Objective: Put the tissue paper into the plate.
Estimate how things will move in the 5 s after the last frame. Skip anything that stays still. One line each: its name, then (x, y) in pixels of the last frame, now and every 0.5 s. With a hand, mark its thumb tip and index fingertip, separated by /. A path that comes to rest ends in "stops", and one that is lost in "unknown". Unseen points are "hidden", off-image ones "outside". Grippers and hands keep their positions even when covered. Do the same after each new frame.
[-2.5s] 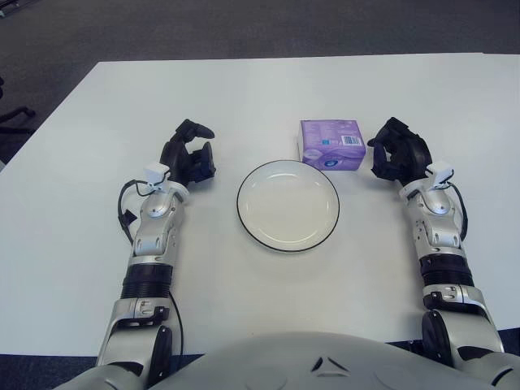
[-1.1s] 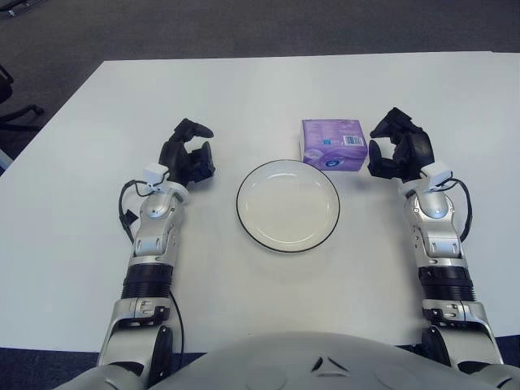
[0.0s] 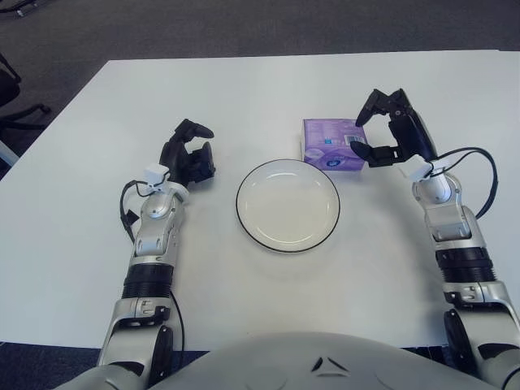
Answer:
purple tissue pack: (334, 145) (334, 145) (334, 145) (334, 145) (334, 145) (334, 145) (334, 145) (335, 144) (337, 142) (346, 135) (355, 134)
right robot hand: (352, 144)/(357, 124) (338, 148)/(334, 106) (334, 150)/(319, 97) (332, 153)/(311, 96) (332, 156)/(306, 104) (332, 160)/(305, 112) (334, 164)/(306, 120) (336, 165)/(308, 121) (339, 165)/(312, 120) (344, 161)/(322, 115) (351, 157)/(332, 119)

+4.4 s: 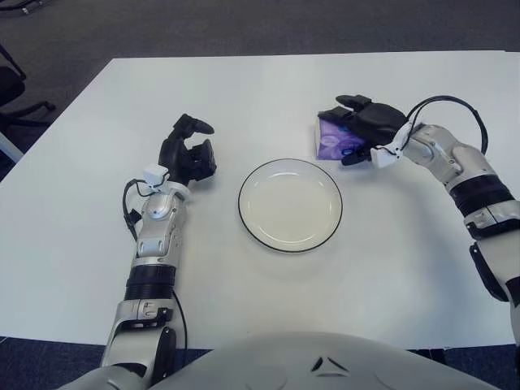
purple tissue pack: (344, 136) (354, 134) (359, 133) (361, 132) (363, 131) (359, 119) (351, 97) (338, 91) (327, 93) (321, 100) (315, 111)
right robot hand: (343, 162)/(319, 115) (350, 158)/(331, 119) (354, 155)/(338, 118) (357, 153)/(342, 118) (358, 151)/(344, 118) (362, 134)/(352, 98) (361, 115)/(357, 72) (351, 113)/(347, 66) (342, 117)/(336, 67) (339, 125)/(330, 75) (335, 137)/(323, 87)

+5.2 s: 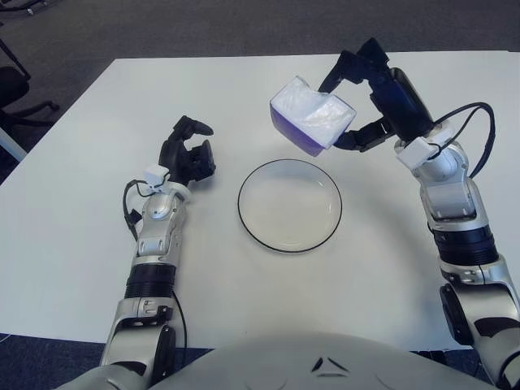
purple tissue pack: (312, 115) (305, 147) (304, 182) (308, 198) (308, 204) stops
white plate with dark rim: (288, 206) (288, 206) (288, 206) (294, 209) (298, 212) stops
right robot hand: (334, 142)/(320, 92) (332, 168)/(310, 123) (338, 195)/(305, 156) (344, 206)/(307, 169) (347, 218)/(303, 173) (346, 224)/(297, 172) (344, 225)/(292, 170) (346, 222)/(295, 168) (343, 202)/(302, 151) (341, 179)/(311, 125) (347, 160)/(327, 107)

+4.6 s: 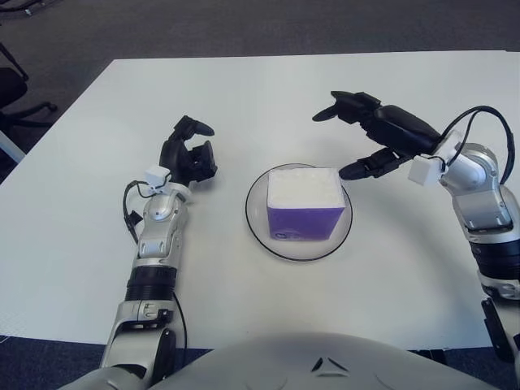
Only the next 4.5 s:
right robot hand: (340, 174)/(314, 119) (348, 157)/(330, 104) (358, 137)/(351, 88) (372, 116)/(372, 77) (387, 110)/(383, 85) (400, 115)/(389, 105) (403, 120)/(394, 118) (396, 128)/(391, 127) (388, 136)/(383, 136) (383, 139)/(378, 139)

